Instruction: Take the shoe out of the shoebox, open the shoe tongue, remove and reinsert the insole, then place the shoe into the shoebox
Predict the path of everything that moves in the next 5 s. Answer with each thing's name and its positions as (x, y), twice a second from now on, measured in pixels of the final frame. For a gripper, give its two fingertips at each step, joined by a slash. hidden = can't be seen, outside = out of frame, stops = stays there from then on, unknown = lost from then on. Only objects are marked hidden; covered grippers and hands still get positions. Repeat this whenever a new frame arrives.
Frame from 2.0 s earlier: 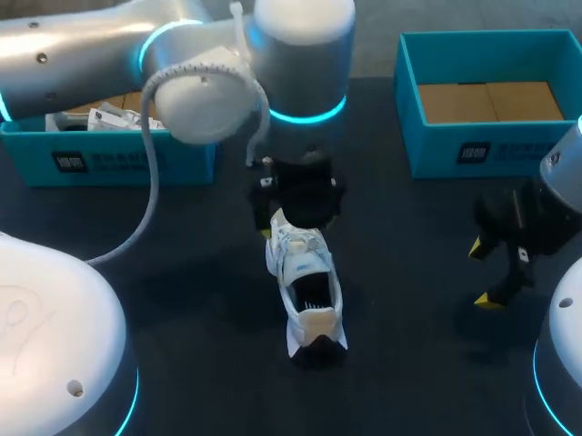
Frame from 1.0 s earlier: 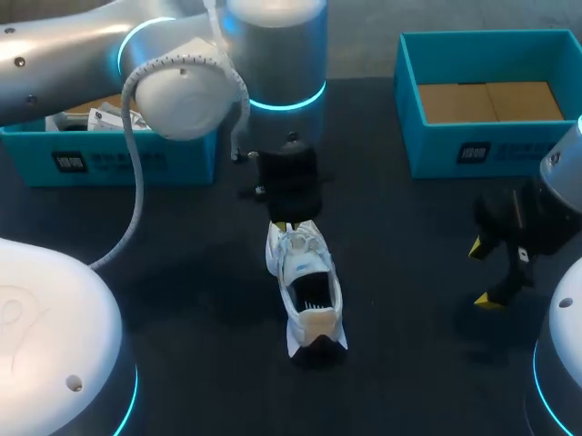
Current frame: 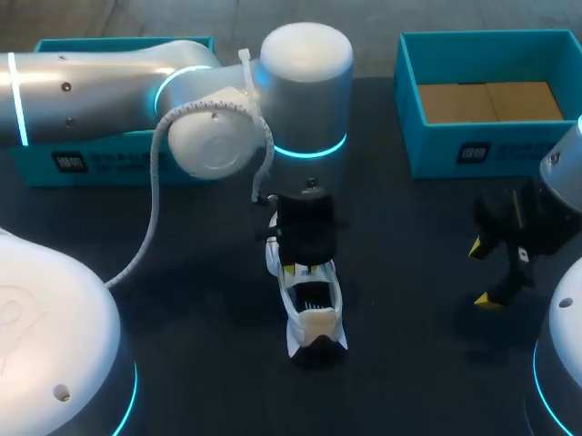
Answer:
robot's left gripper: (307, 268)/(293, 270) (309, 268)/(292, 271) (304, 243)/(271, 254) (298, 229)/(250, 251) (284, 257)/(251, 288) (272, 258)/(265, 300) (287, 278)/(296, 326) (309, 293)/(319, 339) (315, 314)/(326, 360) (313, 327)/(321, 361) (316, 332)/(323, 356)

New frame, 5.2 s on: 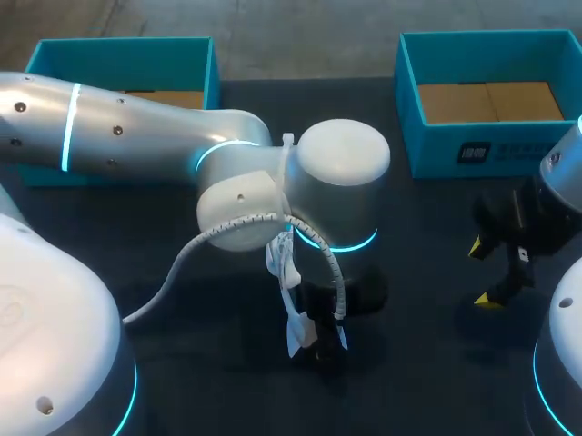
white and beige sneaker: (306, 283) (306, 283) (305, 276) (292, 229) (266, 176) (231, 117) (195, 58) (164, 34) (132, 9) (128, 6) (99, 6)
robot's left gripper: (317, 334)/(323, 355) (317, 338)/(323, 360) (317, 342)/(319, 351) (301, 298)/(302, 307) (261, 215)/(261, 223) (242, 185)/(242, 193) (190, 98)/(190, 105) (142, 47)/(140, 52) (125, 18)/(125, 23) (120, 10)/(120, 14) (85, 9)/(85, 14)

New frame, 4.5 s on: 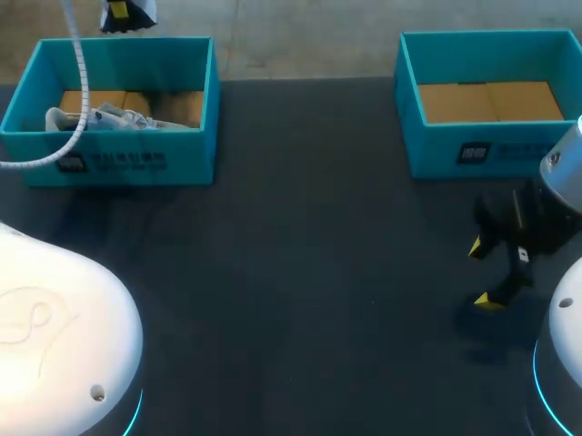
white and beige sneaker: (128, 6) (99, 6) (90, 7) (88, 7) (92, 8) (99, 10) (103, 19) (102, 38) (96, 47) (101, 57) (111, 62)
robot's left gripper: (120, 10)/(120, 14) (85, 9)/(85, 14) (67, 15)/(63, 19) (60, 15)/(54, 19) (44, 14)/(36, 18) (36, 12)/(27, 13) (35, 22)/(26, 22) (34, 37)/(25, 36) (28, 45)/(19, 44) (34, 56)/(26, 54) (46, 59)/(37, 58)

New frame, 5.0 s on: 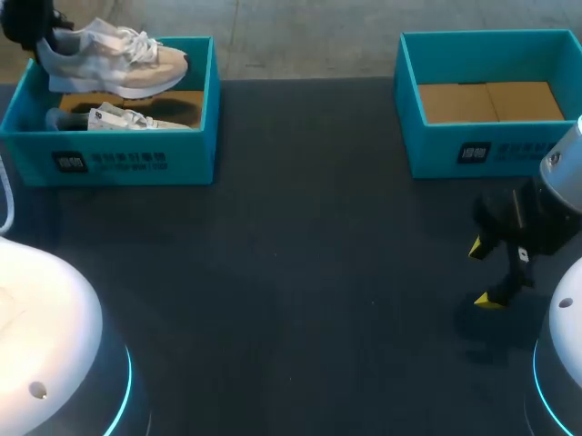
white and beige sneaker: (111, 62) (115, 70) (119, 72) (123, 72) (128, 81) (132, 85) (133, 88) (133, 93) stops
robot's left gripper: (46, 59)/(37, 58) (50, 69)/(42, 68) (53, 69)/(45, 68) (59, 70)/(50, 69) (65, 78)/(57, 76) (69, 81)/(61, 80) (71, 85)/(63, 84) (71, 91)/(64, 90) (72, 95)/(64, 93) (74, 94)/(61, 92) (83, 87)/(58, 85)

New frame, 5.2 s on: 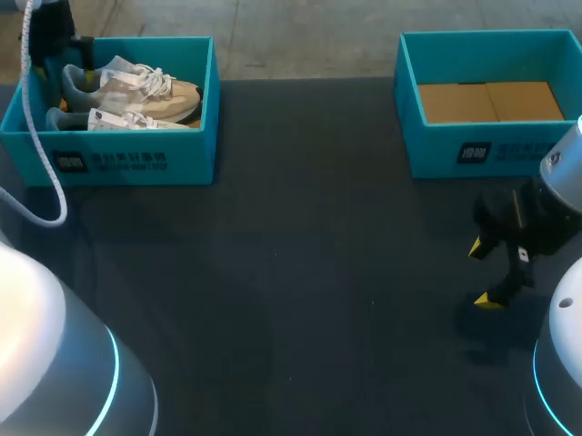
robot's left gripper: (87, 78)/(49, 75) (75, 54)/(33, 52) (57, 51)/(12, 49) (40, 80)/outside (50, 94)/(5, 92) (62, 105)/(19, 102) (69, 120)/(26, 117) (73, 130)/(31, 126) (77, 136)/(35, 134) (78, 141)/(38, 139) (72, 145)/(43, 143)

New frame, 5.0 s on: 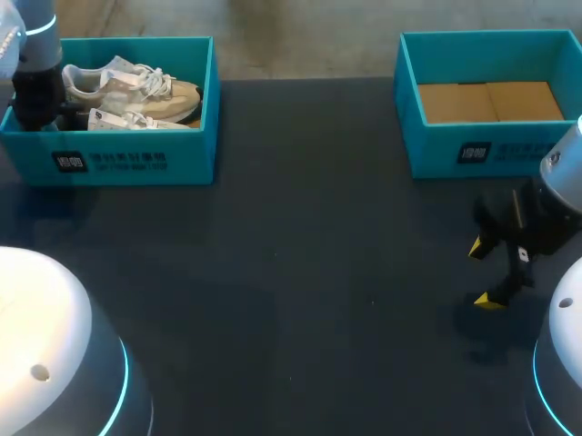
white sneaker with black logo: (119, 130) (119, 130) (118, 127) (117, 124) (116, 116) (109, 98) (96, 66) (85, 43) (84, 60) (83, 76) (83, 86)
robot's left gripper: (72, 145)/(43, 143) (65, 147)/(46, 145) (58, 144)/(49, 144) (51, 132)/(41, 132) (51, 125)/(41, 125) (44, 106)/(35, 106) (29, 73)/(19, 73) (2, 34)/outside outside outside outside

